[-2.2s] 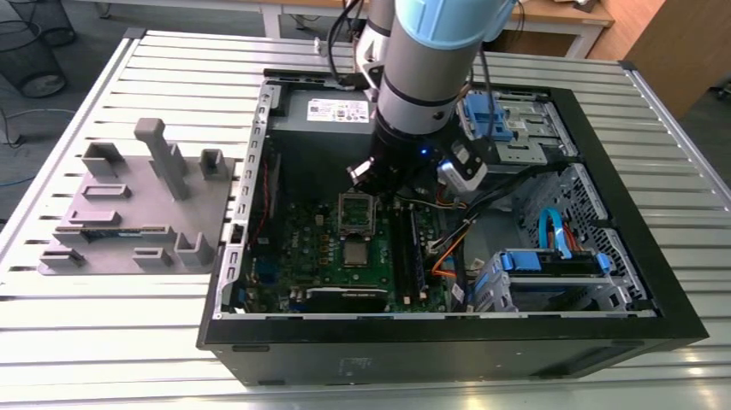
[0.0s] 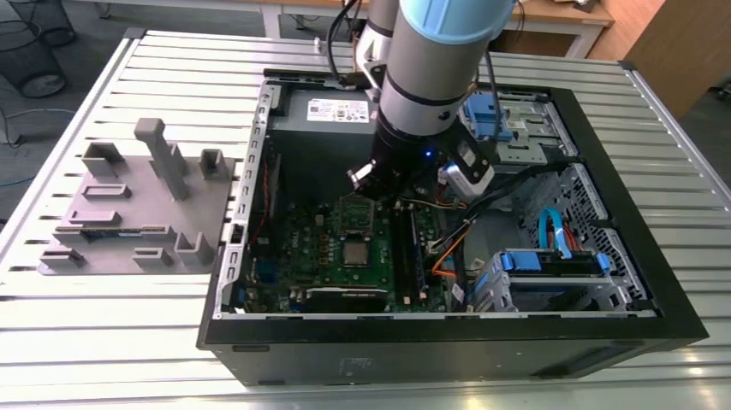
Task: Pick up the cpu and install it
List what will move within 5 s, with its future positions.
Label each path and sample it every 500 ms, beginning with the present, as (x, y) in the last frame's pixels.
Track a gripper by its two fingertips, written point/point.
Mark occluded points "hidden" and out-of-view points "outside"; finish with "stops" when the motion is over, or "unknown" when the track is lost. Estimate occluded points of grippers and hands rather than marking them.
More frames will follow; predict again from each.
metal CPU socket load plate: (356, 215) (356, 217) (356, 219) (355, 221) (355, 223) (355, 227) (356, 241) (356, 255) stops
gripper: (390, 206)/(390, 206) (391, 208)/(391, 208) (392, 211)/(391, 211) (393, 214)/(392, 214) (393, 218)/(393, 218) (394, 222)/(394, 222) (395, 227)/(394, 227) (395, 230)/(395, 230) stops

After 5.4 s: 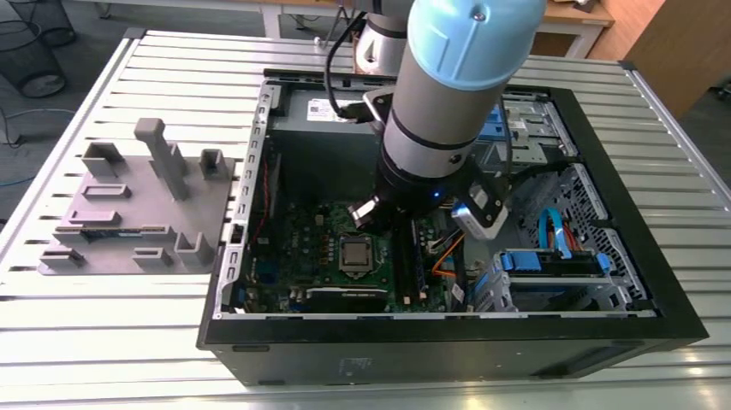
gripper: (394, 238)/(394, 238) (392, 244)/(392, 244) (388, 250)/(387, 250) (384, 255)/(383, 255) (383, 258)/(383, 258) (384, 262)/(383, 263) (382, 265)/(382, 265) (379, 270)/(378, 270) (376, 273)/(375, 273) stops

